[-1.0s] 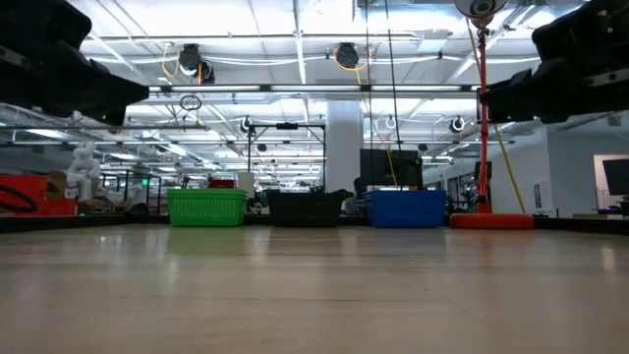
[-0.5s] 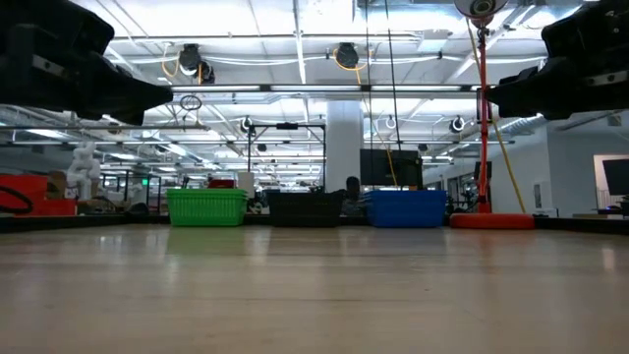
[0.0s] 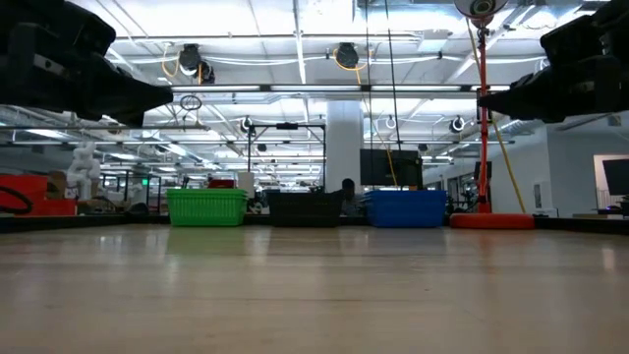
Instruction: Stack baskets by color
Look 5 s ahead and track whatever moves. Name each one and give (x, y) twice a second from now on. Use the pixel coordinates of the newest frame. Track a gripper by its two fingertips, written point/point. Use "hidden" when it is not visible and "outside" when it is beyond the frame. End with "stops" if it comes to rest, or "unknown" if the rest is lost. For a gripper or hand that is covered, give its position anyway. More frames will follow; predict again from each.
robot's left gripper: (170, 95)/(170, 95) (165, 73)/(165, 73) (152, 67)/(152, 67) (147, 78)/(146, 78) (141, 73)/(141, 73) (150, 76)/(150, 76) (156, 90)/(156, 90) stops
robot's right gripper: (483, 108)/(483, 108) (485, 100)/(485, 100) (489, 97)/(489, 97) stops

